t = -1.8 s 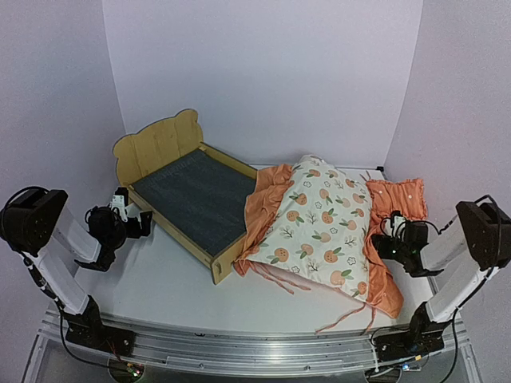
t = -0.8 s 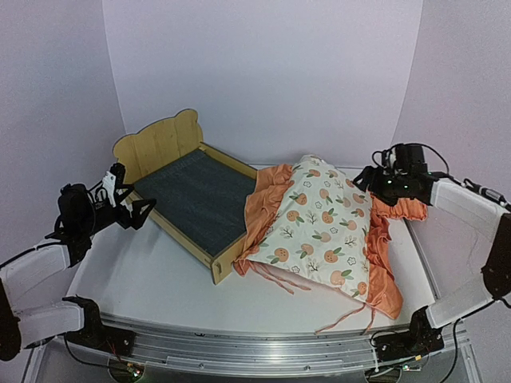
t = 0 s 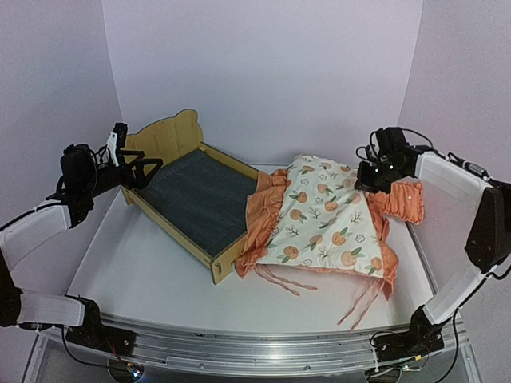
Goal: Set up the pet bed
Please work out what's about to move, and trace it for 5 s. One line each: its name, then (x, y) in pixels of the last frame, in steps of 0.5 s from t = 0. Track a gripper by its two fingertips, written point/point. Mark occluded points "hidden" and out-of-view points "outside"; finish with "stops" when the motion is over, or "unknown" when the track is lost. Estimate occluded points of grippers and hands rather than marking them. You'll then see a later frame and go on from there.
fruit-print cushion with orange ruffles: (318, 219) (330, 153) (269, 172) (271, 189) (255, 187) (219, 165) (189, 139) (183, 128) (192, 156) (201, 184) (205, 197)
small orange pillow: (395, 200) (383, 194) (376, 196) (374, 196) stops
robot's left gripper: (143, 154)/(161, 161) (150, 141)/(166, 153) (168, 116)/(180, 135) (187, 153)/(195, 164) (192, 159)/(192, 159) (152, 88)/(152, 88) (129, 65)/(129, 65) (125, 64)/(125, 64) (150, 138)/(150, 138) (154, 149)/(154, 149) (152, 156)/(158, 161)
robot's right gripper: (356, 186)/(357, 186) (324, 94)/(325, 94) (289, 87)/(289, 87) (261, 121)/(261, 122) (261, 122)/(261, 122) (254, 97)/(254, 97) (239, 85)/(239, 85) (237, 86)/(237, 86) (235, 145)/(242, 144) (285, 164)/(306, 163) (290, 188)/(310, 194)

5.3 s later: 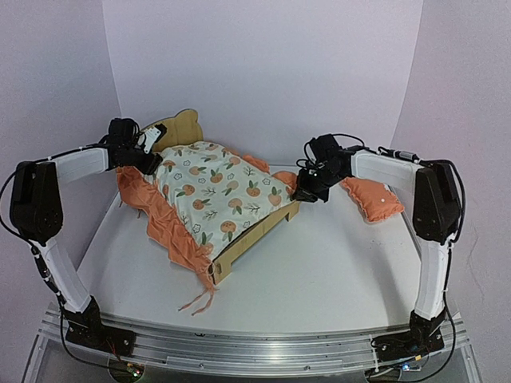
fruit-print cushion with orange ruffles: (205, 198) (204, 199) (204, 199) (204, 199) (204, 195) (204, 191) (204, 189) (204, 187) stops
robot's left gripper: (150, 152)/(163, 162) (151, 149)/(164, 160) (166, 150)/(174, 166) (213, 225)/(207, 250) (216, 248)/(214, 256) (207, 224)/(207, 224) (196, 202)/(196, 202) (194, 200)/(194, 200) (190, 197)/(190, 197) (188, 195)/(188, 195) (187, 193)/(187, 193)
robot's right gripper: (295, 197)/(297, 198) (292, 170)/(294, 170) (303, 178)/(317, 183) (272, 212)/(286, 213) (268, 219)/(279, 220) (256, 218)/(266, 218) (228, 229)/(238, 226) (212, 229)/(216, 228) (205, 231)/(210, 230) (198, 212)/(198, 212) (197, 217)/(197, 217)

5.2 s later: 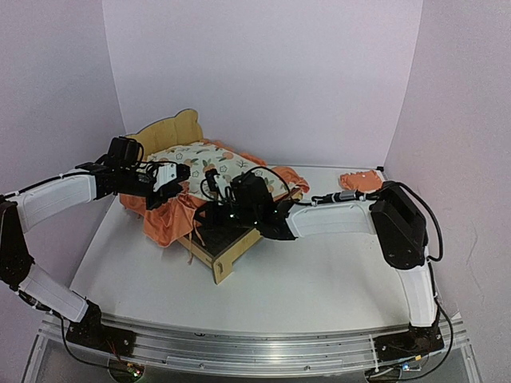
fruit-print cushion with orange ruffles: (204, 184) (204, 184) (205, 187) (206, 188) (206, 189) (206, 189) (206, 189) (206, 190) (208, 196) (210, 197) (227, 202)
wooden pet bed frame: (204, 197) (204, 197) (204, 198) (204, 198) (204, 198) (204, 198) (204, 198) (204, 198) (205, 198) (207, 198) (223, 200)
robot's left gripper: (185, 192)/(185, 192) (186, 192)/(186, 192) (187, 197)/(187, 197) (190, 210)/(190, 210) (189, 214)/(189, 214) (189, 214)/(189, 214) (190, 210)/(190, 210) (191, 213)/(191, 213) (198, 230)/(198, 230) (197, 232)/(197, 232) (203, 213)/(199, 230)
robot's right gripper: (195, 214)/(195, 214) (204, 224)/(204, 224) (206, 234)/(212, 232) (210, 231)/(222, 227) (206, 233)/(214, 231) (208, 240)/(208, 240) (203, 236)/(203, 236) (203, 237)/(214, 234) (255, 218)/(275, 218) (257, 221)/(269, 224) (287, 214)/(294, 216)

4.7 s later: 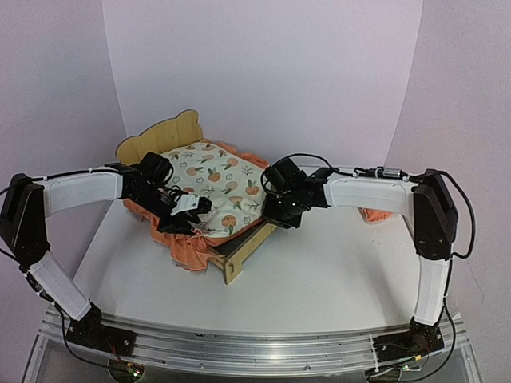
fruit-print cushion with orange ruffles: (212, 197) (240, 206) (248, 210) (243, 214) (227, 219) (224, 220) (224, 220) (221, 219) (217, 213) (216, 211) (214, 207)
wooden pet bed frame: (208, 198) (235, 202) (243, 205) (238, 208) (221, 213) (217, 214) stops
robot's left gripper: (199, 223)/(197, 234) (204, 206)/(201, 224) (199, 211)/(198, 229) (197, 225)/(195, 238) (187, 249)/(184, 264) (222, 210)/(217, 230) (247, 216)/(246, 238) (243, 219)/(243, 220) (231, 203)/(231, 203) (228, 201)/(228, 201) (220, 196)/(220, 196)
robot's right gripper: (267, 219)/(275, 222) (315, 213)/(322, 215) (323, 206)/(335, 210) (319, 221)/(329, 224) (299, 216)/(310, 219) (318, 212)/(332, 214) (329, 281)/(331, 267) (317, 277)/(317, 260) (298, 249)/(300, 236) (289, 236)/(289, 235) (276, 222)/(277, 222)

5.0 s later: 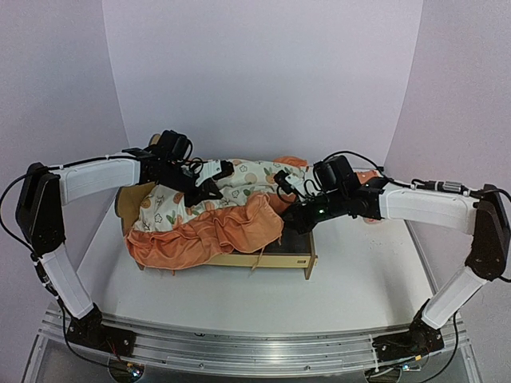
robot's left gripper: (220, 197)/(220, 197) (220, 196)/(220, 196) (220, 196)/(220, 197) (220, 199)/(220, 199) (222, 205)/(222, 205) (224, 207)/(224, 207) (224, 208)/(224, 208) (216, 209)/(216, 209) (216, 204)/(216, 214) (231, 227)/(227, 248) (234, 237)/(231, 255)
robot's right gripper: (277, 222)/(277, 222) (273, 228)/(273, 228) (273, 233)/(274, 233) (269, 241)/(270, 241) (268, 249)/(277, 247) (270, 248)/(274, 247) (273, 249)/(275, 248) (271, 244)/(280, 242) (263, 241)/(269, 239) (267, 242)/(271, 241) (289, 236)/(301, 236)

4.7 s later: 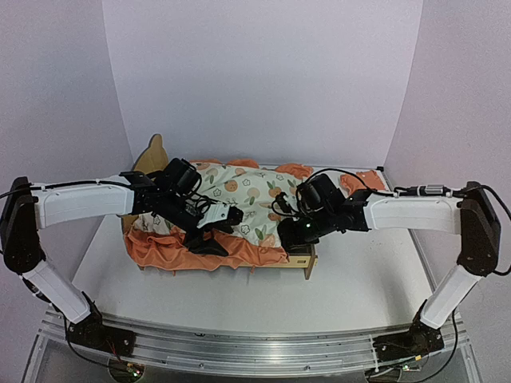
robot's left gripper: (232, 233)/(227, 255) (236, 241)/(234, 250) (238, 244)/(238, 244) (243, 238)/(243, 238) (243, 238)/(243, 238) (243, 238)/(243, 238) (246, 242)/(246, 242) (241, 243)/(241, 243) (238, 243)/(236, 259) (237, 252)/(235, 266) (238, 255)/(237, 264)
robot's right gripper: (271, 244)/(279, 243) (295, 242)/(308, 242) (254, 284)/(269, 280) (247, 275)/(260, 272) (250, 271)/(260, 270) (252, 268)/(255, 268) (268, 281)/(268, 281) (277, 301)/(282, 299) (290, 279)/(301, 275) stops

